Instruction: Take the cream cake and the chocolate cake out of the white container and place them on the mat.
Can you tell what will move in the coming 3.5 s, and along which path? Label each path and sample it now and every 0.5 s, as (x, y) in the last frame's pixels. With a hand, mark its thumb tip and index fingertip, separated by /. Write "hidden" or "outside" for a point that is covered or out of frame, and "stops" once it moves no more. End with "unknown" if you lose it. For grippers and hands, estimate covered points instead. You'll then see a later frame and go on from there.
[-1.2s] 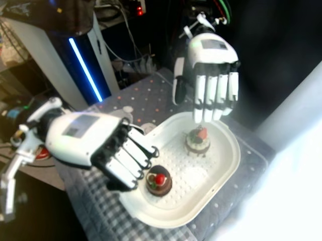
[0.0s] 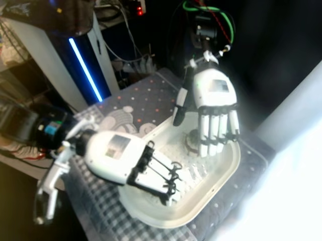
chocolate cake: (159, 181) hidden (158, 175) (148, 158) (131, 131) (115, 121) (107, 120) (106, 120)
cream cake: (198, 142) (197, 141) (197, 138) (192, 123) (182, 100) (163, 91) (152, 91) (151, 92)
left robot hand: (149, 160)/(183, 182) (153, 167)/(173, 181) (153, 167)/(169, 176) (142, 148)/(157, 154) (124, 120)/(137, 123) (109, 111)/(119, 116) (101, 110)/(111, 118) (107, 109)/(117, 121)
right robot hand: (176, 125)/(203, 156) (183, 131)/(200, 157) (186, 132)/(200, 150) (181, 119)/(194, 131) (173, 98)/(182, 106) (155, 88)/(164, 96) (144, 87)/(155, 97) (137, 84)/(158, 106)

